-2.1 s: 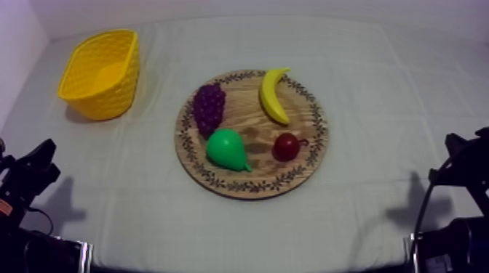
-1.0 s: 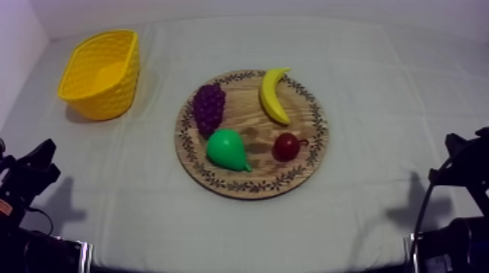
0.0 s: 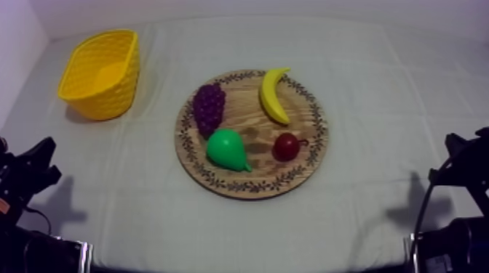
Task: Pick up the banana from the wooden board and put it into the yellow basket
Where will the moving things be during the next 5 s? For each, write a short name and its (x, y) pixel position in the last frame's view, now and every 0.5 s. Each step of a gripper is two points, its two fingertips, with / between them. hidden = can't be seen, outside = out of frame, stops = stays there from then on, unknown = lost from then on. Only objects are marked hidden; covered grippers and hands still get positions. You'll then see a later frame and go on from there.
robot's left gripper: (53, 143)/(54, 143) (35, 78)/(36, 78) outside outside (231, 48)/(233, 47) (224, 66)/(255, 57) (230, 77)/(267, 69) (238, 82)/(272, 78) (252, 89)/(284, 88) (254, 93)/(282, 93) (255, 92)/(273, 92)

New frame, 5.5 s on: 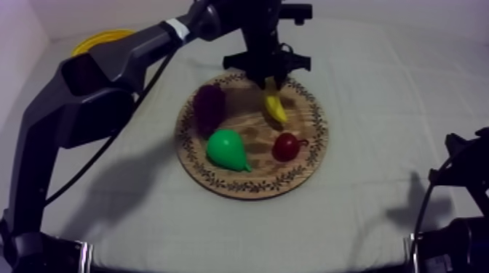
yellow banana: (273, 94) (209, 40) (114, 34) (89, 57) (101, 66) (106, 81) stops
robot's left gripper: (262, 87)/(278, 88) (200, 28)/(217, 25) (85, 38)/(100, 31) (81, 62)/(95, 56) (96, 73)/(109, 67) (98, 69)/(109, 64) (88, 58)/(88, 58) (54, 63)/(57, 64) (43, 127)/(43, 127) (52, 147)/(52, 147) (50, 145)/(50, 145)

